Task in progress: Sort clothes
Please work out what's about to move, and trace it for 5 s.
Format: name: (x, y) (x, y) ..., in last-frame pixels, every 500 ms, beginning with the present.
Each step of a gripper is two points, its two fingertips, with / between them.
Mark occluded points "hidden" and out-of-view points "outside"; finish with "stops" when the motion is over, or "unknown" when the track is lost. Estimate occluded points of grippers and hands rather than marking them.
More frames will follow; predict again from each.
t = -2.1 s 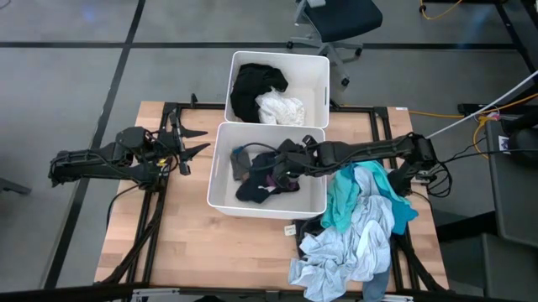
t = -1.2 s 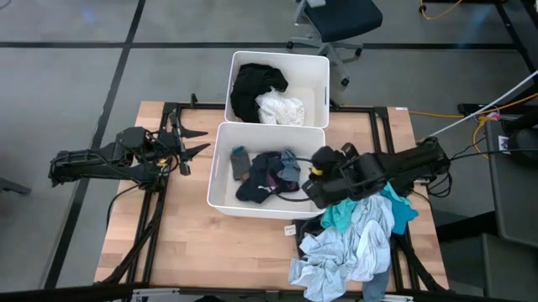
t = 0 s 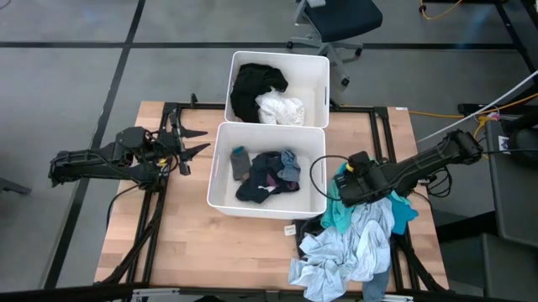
bright blue cloth: (392, 204) (392, 204) (390, 202) (382, 195) (371, 180) (356, 159) (336, 151) (317, 144) (298, 137) (282, 156) (277, 172)
turquoise garment: (356, 192) (356, 192) (356, 192) (356, 190) (354, 186) (354, 182) (354, 180) (353, 178) (353, 176) stops
robot's right gripper: (348, 169)/(359, 166) (345, 167)/(356, 164) (349, 165)/(351, 164) (346, 159)/(346, 158) (340, 150)/(340, 150) (342, 133)/(342, 133) (346, 104)/(346, 104) (336, 90)/(337, 90) (310, 101)/(311, 101) (283, 130)/(283, 129) (276, 152)/(276, 152)

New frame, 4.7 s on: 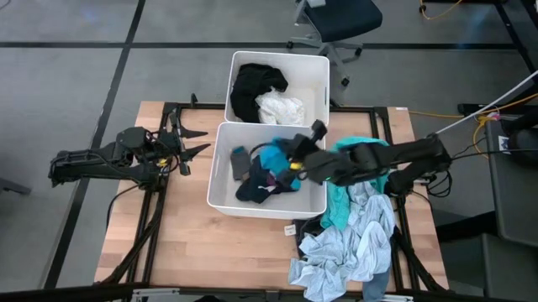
bright blue cloth: (278, 164) (276, 178) (270, 190) (271, 189) (273, 187) stops
robot's right gripper: (278, 140)/(279, 140) (275, 155)/(275, 154) (269, 167)/(269, 167) (267, 174)/(270, 167) (277, 184)/(284, 170) (310, 196)/(320, 182) (323, 221)/(333, 208) (342, 235)/(354, 225) (359, 270)/(375, 266) (362, 286)/(376, 279) (368, 292)/(381, 284)

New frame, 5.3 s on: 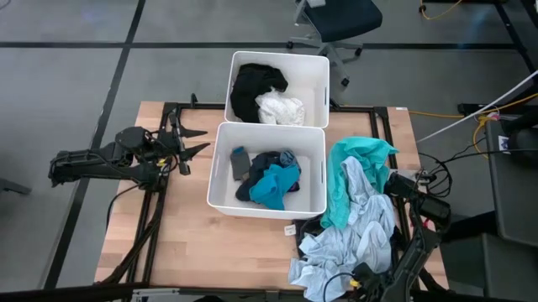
slate blue sock: hidden hidden hidden hidden hidden (319, 247) (292, 210) (274, 169) (276, 152) (275, 157) (273, 159)
robot's right gripper: (368, 293)/(380, 285) (372, 291)/(372, 291) (355, 288)/(356, 287) (340, 278)/(340, 278) (322, 251)/(323, 251) (305, 225)/(306, 225) (287, 186)/(287, 185) (277, 132)/(277, 131) (283, 121)/(284, 120) (275, 156)/(277, 153) (277, 178)/(284, 170)

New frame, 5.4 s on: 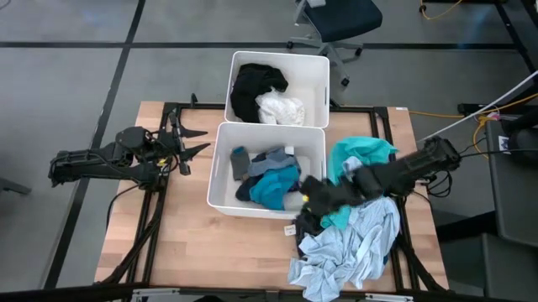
light blue shirt: (348, 238) (348, 238) (348, 238) (347, 236) (341, 230) stops
robot's right gripper: (297, 218)/(303, 208) (331, 249)/(340, 242) (363, 285)/(376, 279) (354, 257)/(365, 250) (325, 228)/(334, 219) (322, 255)/(332, 245) (354, 284)/(367, 278) (356, 275)/(368, 271) (356, 265)/(367, 261) (359, 268)/(360, 267) (362, 278)/(362, 278)

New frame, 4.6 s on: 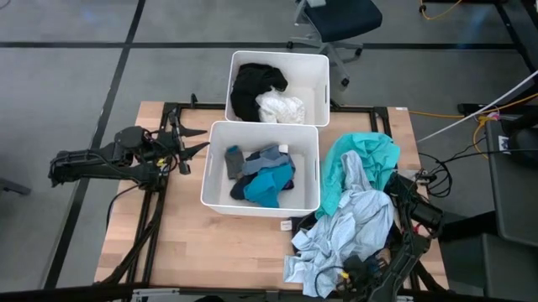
gray sock: (367, 260) hidden (324, 228) (300, 195) (278, 150) (253, 156) (233, 168) (230, 182) stops
robot's right gripper: (360, 272)/(361, 271) (359, 278)/(359, 278) (329, 261)/(330, 261) (295, 217)/(295, 216) (283, 155)/(284, 154) (271, 154)/(272, 153) (269, 170)/(277, 160) (283, 195)/(294, 182) (297, 230)/(308, 217) (320, 254)/(332, 244) (332, 240)/(344, 231)

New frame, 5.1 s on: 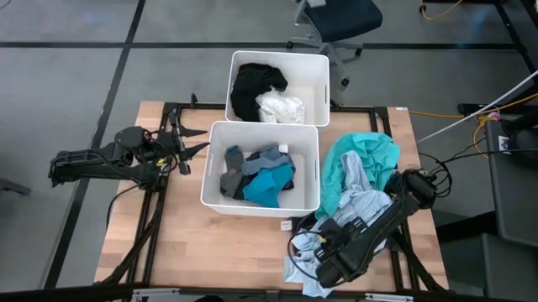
light blue shirt: (343, 232) (342, 232) (341, 231) (336, 229) (319, 225) (301, 202) (295, 164) (274, 129) (267, 138) (259, 148) (253, 156)
turquoise garment: (356, 168) (356, 169) (356, 169) (356, 170) (355, 172) (354, 175) (352, 179) stops
robot's right gripper: (332, 239)/(344, 230) (326, 240)/(336, 231) (331, 236)/(333, 234) (326, 231)/(327, 230) (309, 226)/(310, 224) (310, 179)/(311, 177) (297, 121)/(299, 119) (266, 91)/(267, 89) (257, 90)/(257, 88) (240, 89)/(241, 86) (248, 128)/(249, 126)

